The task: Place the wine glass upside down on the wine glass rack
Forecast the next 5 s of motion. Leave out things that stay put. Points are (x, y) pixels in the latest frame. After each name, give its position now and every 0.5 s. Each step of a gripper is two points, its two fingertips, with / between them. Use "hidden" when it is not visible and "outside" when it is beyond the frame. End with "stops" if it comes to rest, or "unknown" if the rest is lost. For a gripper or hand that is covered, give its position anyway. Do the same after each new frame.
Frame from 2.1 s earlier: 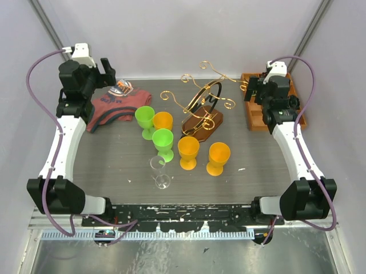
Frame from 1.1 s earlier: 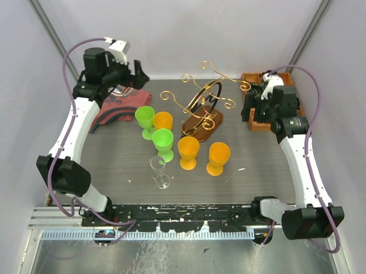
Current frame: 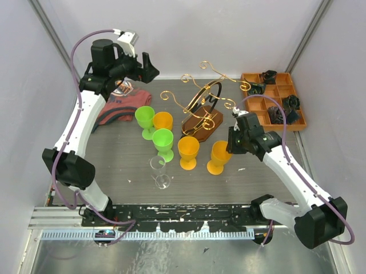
orange plastic wine glass: (220, 156) (234, 131) (253, 92) (230, 52) (205, 55) (181, 58) (177, 59) (177, 56) (173, 51) (155, 49) (161, 70)
robot's left gripper: (142, 66)/(158, 71) (140, 48)/(157, 51) (147, 50)/(162, 46) (162, 52)/(170, 40) (164, 50)/(168, 34) (168, 53)/(171, 43) (169, 53)/(172, 43) (170, 49)/(171, 46) (168, 35)/(168, 35) (151, 34)/(151, 34) (164, 57)/(164, 57)
robot's right gripper: (228, 150)/(231, 150) (249, 125)/(249, 125) (276, 90)/(276, 90) (234, 50)/(234, 50) (208, 54)/(208, 54) (194, 56)/(195, 56) (190, 56)/(190, 56) (188, 56)/(188, 56) (184, 62)/(195, 55) (198, 62)/(215, 54) (207, 67)/(225, 59)

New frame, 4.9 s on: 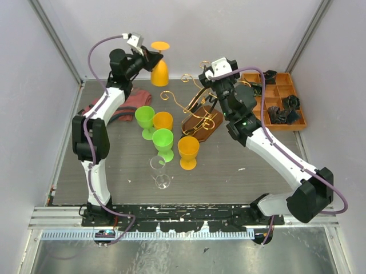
orange plastic wine glass: (160, 66) (169, 90) (176, 95) (182, 97) (186, 97) (187, 96) (184, 95) (183, 94) (185, 97) stops
robot's left gripper: (162, 54)/(162, 54) (172, 79)/(172, 79) (181, 85)/(181, 85) (186, 88)/(186, 88) (189, 91)/(189, 91) (190, 86)/(190, 86) (186, 85)/(186, 85) (185, 85)/(185, 85) (187, 87)/(189, 90) (184, 85)/(188, 92) (175, 91)/(180, 98)
robot's right gripper: (205, 66)/(224, 58) (213, 68)/(231, 59) (214, 72)/(232, 64) (215, 74)/(233, 66) (215, 75)/(233, 66) (215, 76)/(232, 67) (215, 75)/(233, 67) (215, 77)/(232, 69) (213, 78)/(233, 69) (214, 78)/(235, 69) (216, 78)/(237, 69)

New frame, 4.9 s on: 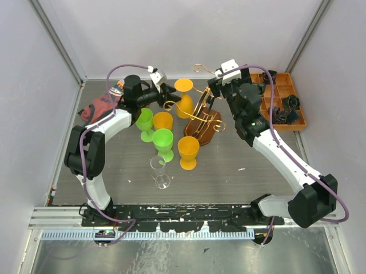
green plastic wine glass: (145, 124) (145, 124) (145, 124) (145, 124) (145, 124) (145, 124) (145, 118) (129, 75) (138, 53) (150, 49) (153, 48)
robot's left gripper: (176, 90)/(181, 98) (156, 84)/(165, 92) (136, 58)/(153, 64) (124, 87)/(141, 89) (120, 108)/(138, 110) (130, 113)/(139, 113) (136, 112)/(136, 112) (113, 72)/(113, 72) (119, 51)/(119, 51) (136, 52)/(136, 52) (136, 53)/(136, 53)
robot's right gripper: (216, 78)/(237, 69) (215, 72)/(238, 64) (207, 87)/(228, 80) (180, 91)/(198, 81) (180, 93)/(198, 85) (182, 93)/(199, 85) (183, 93)/(200, 85) (173, 81)/(192, 76) (178, 51)/(188, 56) (175, 43)/(174, 50) (173, 41)/(169, 48)

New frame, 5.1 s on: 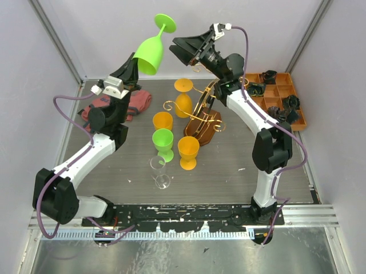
green plastic wine glass: (153, 48) (156, 50) (159, 51) (159, 52) (164, 50) (192, 48) (236, 71) (255, 90) (248, 99) (241, 105) (239, 102)
robot's left gripper: (136, 53)/(136, 53) (139, 54)/(139, 54) (143, 55)/(143, 55) (143, 55)/(143, 55) (136, 55)/(155, 63) (138, 63)/(161, 75) (128, 54)/(150, 61) (122, 57)/(143, 61) (119, 57)/(140, 59) (115, 56)/(136, 58) (115, 57)/(135, 58)
robot's right gripper: (173, 40)/(169, 47) (172, 36)/(169, 42) (164, 40)/(162, 44) (164, 38)/(163, 40) (166, 36)/(165, 37) (199, 30)/(199, 31) (257, 45)/(260, 45) (266, 87)/(269, 87) (254, 98)/(257, 98) (242, 97)/(245, 96) (240, 95)/(242, 94)

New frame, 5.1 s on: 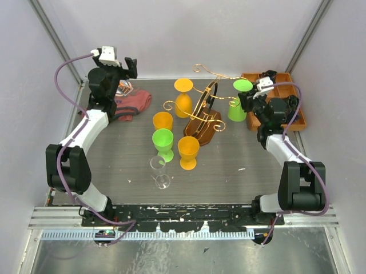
green plastic wine glass: (239, 102) (236, 98) (235, 95) (234, 94) (236, 95) stops
robot's left gripper: (115, 57)/(135, 59) (115, 58)/(135, 60) (116, 56)/(136, 57) (117, 54)/(137, 56) (118, 54)/(138, 56) (118, 54)/(138, 56) (118, 57)/(137, 59) (120, 61)/(139, 64) (123, 64)/(142, 67) (132, 85)/(149, 90) (146, 102)/(161, 109)
robot's right gripper: (240, 94)/(242, 93) (237, 91)/(239, 90) (235, 88)/(237, 88) (237, 84)/(239, 83) (241, 84)/(243, 84) (241, 88)/(243, 87) (238, 90)/(241, 89) (239, 96)/(249, 94) (247, 101)/(261, 99) (258, 64)/(278, 62) (254, 74)/(272, 74)

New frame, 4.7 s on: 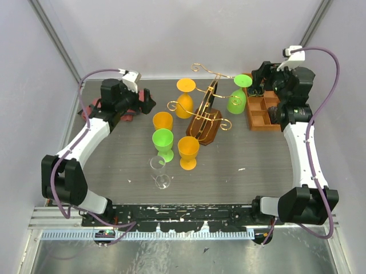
orange plastic wine glass: (164, 127) (164, 127) (163, 126) (159, 123) (143, 100) (147, 56) (163, 29) (178, 31) (180, 33) (183, 35) (185, 37)
robot's left gripper: (140, 96)/(155, 102) (146, 105)/(161, 113) (150, 114)/(161, 120) (156, 114)/(156, 114) (133, 93)/(133, 93) (119, 40)/(119, 40) (156, 29)/(156, 29) (163, 29)/(163, 29) (166, 34)/(166, 34) (169, 35)/(169, 35) (171, 37)/(171, 37)
robot's right gripper: (253, 72)/(272, 71) (254, 74)/(273, 75) (255, 75)/(273, 76) (255, 76)/(272, 77) (254, 67)/(271, 67) (249, 56)/(264, 59) (229, 41)/(236, 50) (207, 22)/(208, 30) (196, 20)/(196, 27) (187, 23)/(186, 30) (186, 25)/(185, 31)

